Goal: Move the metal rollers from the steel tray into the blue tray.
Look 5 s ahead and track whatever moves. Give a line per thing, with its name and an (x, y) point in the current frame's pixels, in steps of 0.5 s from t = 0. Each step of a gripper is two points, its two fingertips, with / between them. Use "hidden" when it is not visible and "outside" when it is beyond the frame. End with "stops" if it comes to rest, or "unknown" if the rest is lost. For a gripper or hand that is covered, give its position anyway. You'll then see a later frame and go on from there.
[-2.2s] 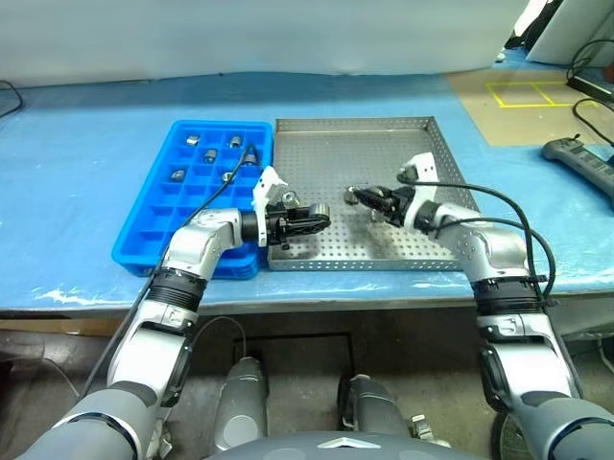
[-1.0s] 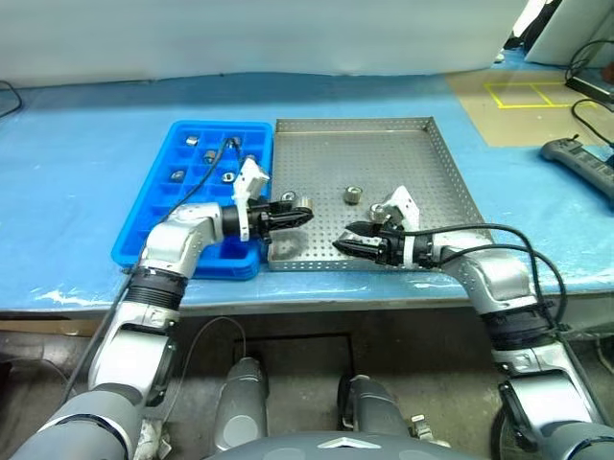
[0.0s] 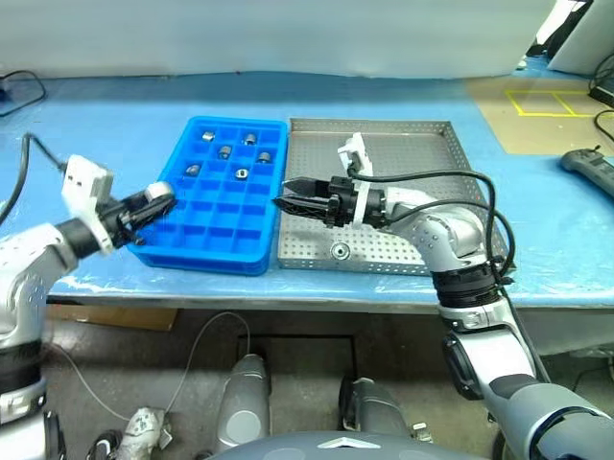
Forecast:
metal roller: (159, 192) (175, 185) (185, 184) (186, 196) (187, 203) hidden (152, 220) (147, 224) (141, 228) stops
metal roller: (341, 251) (360, 255) (355, 254) (354, 253) (348, 252) (336, 251) (326, 250) (321, 249) (315, 249) (308, 246) (301, 244)
metal roller: hidden hidden hidden hidden hidden hidden (344, 195) (339, 195) (333, 195) stops
left gripper: (176, 200)/(165, 189) (187, 189)/(172, 180) (196, 187)/(179, 180) (219, 166)/(194, 151) (269, 168)/(250, 142) (317, 215)/(323, 183) (313, 256)/(330, 228) (312, 257)/(327, 236) (311, 258)/(324, 244) (307, 259)/(317, 245) (298, 259)/(309, 241)
right gripper: (272, 200)/(283, 184) (251, 195)/(263, 176) (261, 193)/(274, 173) (268, 192)/(281, 173) (288, 187)/(304, 171) (327, 183)/(349, 172) (355, 191)/(381, 185) (358, 195)/(384, 189) (361, 199)/(387, 193) (358, 200)/(384, 195) (353, 202)/(378, 197)

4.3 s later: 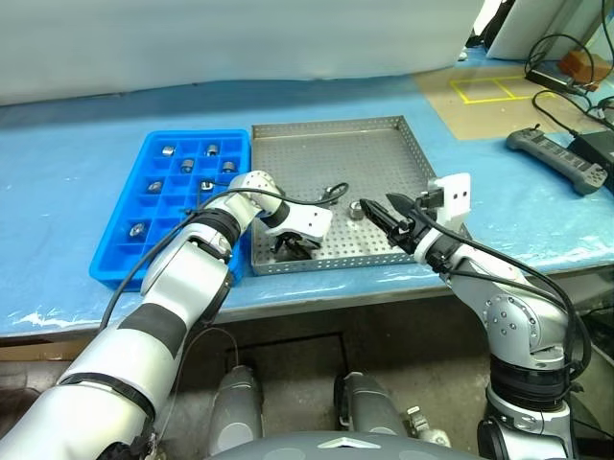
metal roller: (137, 230) (138, 229) (139, 229) (139, 228) (139, 228) (142, 226) (156, 218) hidden hidden hidden (145, 221)
metal roller: (311, 247) (304, 245) (297, 242) (292, 241) (293, 225) (277, 201) (208, 161) (206, 178) (210, 188) (218, 186) (189, 196)
metal roller: hidden hidden hidden hidden hidden hidden (289, 201) hidden hidden (307, 197) (284, 199)
left gripper: (310, 259)/(320, 246) (302, 259)/(312, 243) (293, 259)/(304, 239) (287, 260)/(297, 236) (294, 242)/(302, 220) (285, 215)/(287, 196) (222, 169)/(212, 154) (217, 185)/(204, 171) (236, 186)/(210, 170) (292, 157)/(275, 127) (342, 182)/(330, 154)
right gripper: (360, 199)/(386, 195) (355, 201)/(381, 197) (350, 203)/(375, 199) (346, 205)/(371, 200) (342, 203)/(366, 196) (326, 196)/(348, 186) (275, 176)/(293, 160) (262, 184)/(279, 167) (269, 189)/(286, 172) (292, 172)/(311, 159) (339, 166)/(363, 158)

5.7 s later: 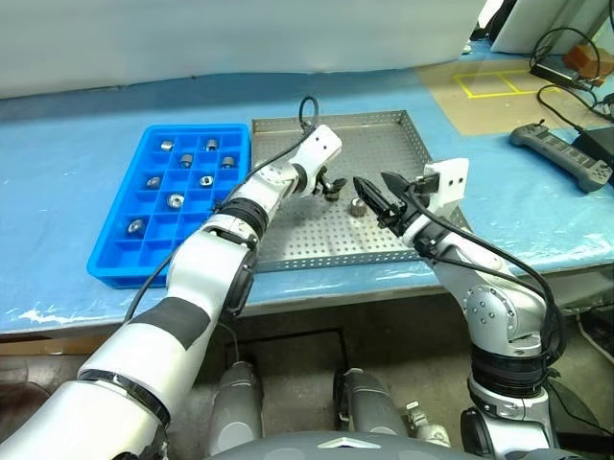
metal roller: (136, 227) hidden hidden hidden hidden hidden hidden hidden hidden hidden (175, 205)
metal roller: (176, 201) hidden hidden hidden hidden hidden hidden hidden hidden (206, 189) (211, 187)
metal roller: hidden (277, 200) (273, 201) (268, 201) (263, 202) (258, 203) (253, 205) (250, 207) (266, 188) (206, 195) (182, 215)
metal roller: (331, 193) (339, 194) (338, 193) (337, 193) (333, 193) (328, 193) (324, 192) (322, 192) (330, 193) hidden (367, 195)
metal roller: hidden hidden hidden (459, 243) (455, 241) (448, 238) (444, 236) (442, 235) hidden (490, 260) (490, 259)
left gripper: (345, 181)/(326, 161) (293, 190)/(276, 170) (285, 190)/(272, 173) (277, 191)/(268, 176) (270, 199)/(264, 184) (263, 214)/(260, 195) (259, 214)/(257, 196) (258, 215)/(255, 197) (272, 195)/(266, 177) (216, 199)/(205, 187) (193, 218)/(180, 209)
right gripper: (353, 177)/(381, 172) (336, 176)/(361, 171) (333, 183)/(359, 178) (331, 189)/(358, 186) (330, 195)/(356, 192) (329, 200)/(354, 196) (329, 200)/(356, 197) (330, 199)/(357, 196) (320, 176)/(343, 172) (272, 182)/(291, 169) (251, 187)/(268, 170)

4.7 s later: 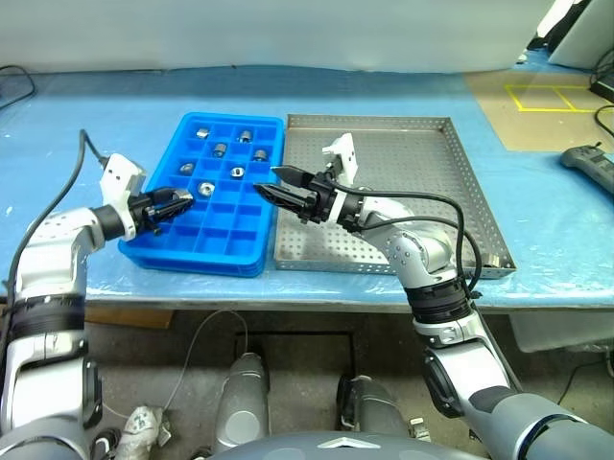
metal roller: hidden (175, 205) hidden hidden (162, 212) (162, 212) (162, 212) hidden hidden hidden (178, 203)
metal roller: (182, 197) (182, 227) (194, 235) hidden hidden hidden hidden (180, 238) (188, 235) (192, 233) (197, 231)
metal roller: hidden hidden hidden (376, 212) (380, 211) (379, 210) (355, 199) (288, 180) (239, 176) (233, 186) (226, 196)
metal roller: hidden (367, 195) (368, 195) (350, 194) (352, 194) (352, 194) (352, 194) hidden (362, 194) (366, 195) (371, 196)
left gripper: (194, 201)/(180, 191) (193, 229)/(179, 220) (223, 212)/(202, 197) (298, 210)/(281, 191) (300, 212)/(282, 194) (298, 213)/(280, 195) (288, 208)/(270, 191) (240, 201)/(220, 186) (189, 198)/(165, 188) (181, 208)/(154, 200) (172, 218)/(142, 213)
right gripper: (253, 185)/(271, 169) (249, 189)/(267, 172) (264, 189)/(282, 172) (349, 174)/(380, 170) (361, 196)/(388, 189) (368, 216)/(387, 204) (343, 206)/(361, 194) (276, 187)/(294, 175) (228, 184)/(247, 172) (222, 195)/(242, 182) (217, 206)/(237, 192)

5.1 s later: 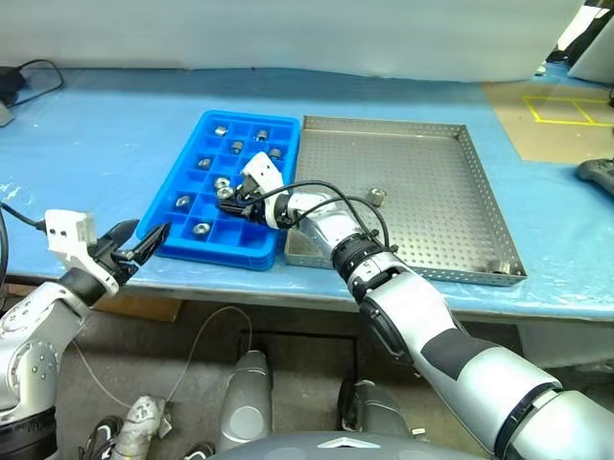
metal roller: (183, 201) (188, 199) (193, 196) hidden hidden hidden hidden hidden (188, 198) (197, 195) (188, 198)
metal roller: (222, 184) (226, 182) (231, 180) (221, 183) (214, 185) hidden hidden (190, 192) (220, 183) (234, 179) (226, 181)
metal roller: (201, 229) (206, 227) (210, 224) hidden hidden hidden hidden hidden (205, 225) (213, 222) hidden
metal roller: (225, 194) (231, 196) (236, 199) (234, 211) (226, 214) hidden hidden hidden (238, 212) (246, 210) (237, 211)
metal roller: (376, 197) (381, 198) (386, 198) (374, 196) (360, 195) (345, 192) (330, 184) (289, 162) (253, 177) (265, 176) (271, 181)
metal roller: (499, 266) (504, 270) (509, 273) (497, 264) (482, 254) (465, 245) (465, 246) (464, 246) (496, 265) (511, 274) (503, 269)
left gripper: (170, 223)/(139, 220) (180, 218)/(151, 214) (190, 213)/(162, 207) (215, 202)/(190, 195) (246, 194)/(224, 184) (266, 188)/(245, 178) (260, 190)/(240, 180) (245, 194)/(224, 183) (205, 217)/(179, 210) (201, 217)/(176, 210) (212, 215)/(187, 208)
right gripper: (217, 204)/(236, 190) (215, 200)/(237, 183) (213, 196)/(239, 175) (271, 168)/(298, 154) (326, 149)/(355, 142) (329, 177)/(351, 168) (315, 179)/(333, 172) (272, 161)/(292, 153) (235, 178)/(255, 168) (249, 176)/(271, 167) (258, 171)/(280, 162)

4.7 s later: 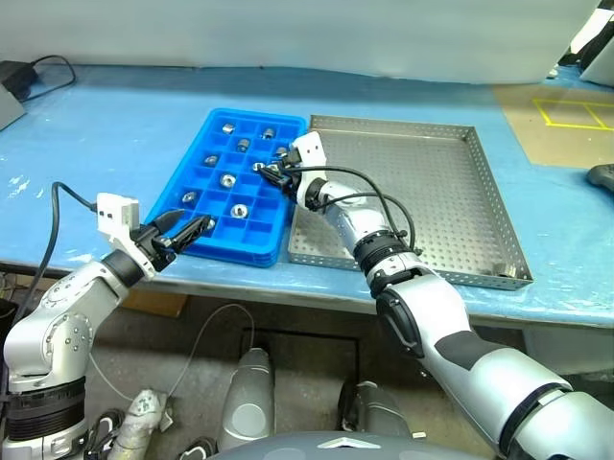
metal roller: (190, 197) (187, 198) hidden (151, 218) (154, 217) (159, 216) (159, 216) (159, 216) (159, 216) (154, 219) (153, 221)
metal roller: (227, 180) (225, 181) (220, 183) (200, 190) (192, 195) (198, 195) (198, 195) (199, 195) (198, 195) (193, 197) (192, 198)
metal roller: (272, 172) (270, 186) (264, 193) hidden hidden hidden hidden hidden hidden hidden hidden
metal roller: (505, 270) (501, 268) hidden (462, 244) (466, 245) (471, 247) (472, 248) (472, 248) (472, 247) (469, 247) (467, 245)
left gripper: (210, 217)/(184, 210) (213, 214)/(189, 206) (239, 205)/(217, 197) (289, 205)/(270, 194) (313, 211)/(295, 198) (316, 216)/(298, 203) (312, 215)/(295, 202) (311, 213)/(294, 200) (311, 212)/(294, 198) stops
right gripper: (257, 169)/(278, 161) (259, 173)/(282, 162) (310, 164)/(331, 149) (403, 182)/(421, 159) (452, 216)/(466, 189) (466, 245)/(476, 218) (462, 250)/(468, 220) (445, 242)/(451, 211) (418, 218)/(428, 188) (464, 223)/(451, 189) (472, 246)/(462, 216)

